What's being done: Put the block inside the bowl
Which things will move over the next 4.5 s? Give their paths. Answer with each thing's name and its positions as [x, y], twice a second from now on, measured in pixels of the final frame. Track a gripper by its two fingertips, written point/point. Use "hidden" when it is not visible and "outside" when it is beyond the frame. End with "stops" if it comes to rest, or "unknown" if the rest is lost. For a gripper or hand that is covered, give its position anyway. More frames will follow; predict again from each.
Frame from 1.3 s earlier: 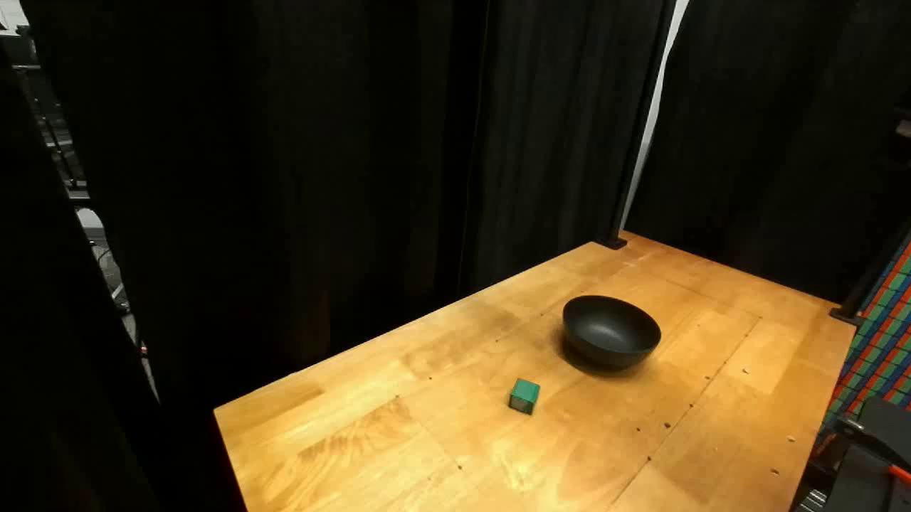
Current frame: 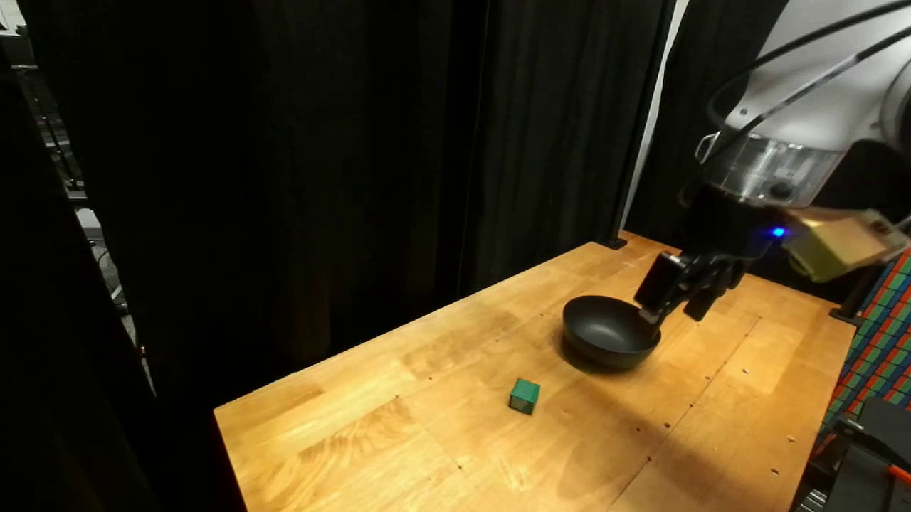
green block: [524, 397] [524, 397] [524, 397] [524, 397] [527, 394] [553, 374] [579, 335] [599, 310] [599, 329] [599, 329]
gripper: [689, 315]/[645, 333] [618, 374]/[579, 397] [566, 396]/[525, 417] [540, 392]/[501, 414] [532, 384]/[505, 401] [552, 365]/[531, 377] [579, 279]/[558, 291] [607, 274]/[578, 293] [643, 237]/[600, 253] [719, 171]/[679, 184]

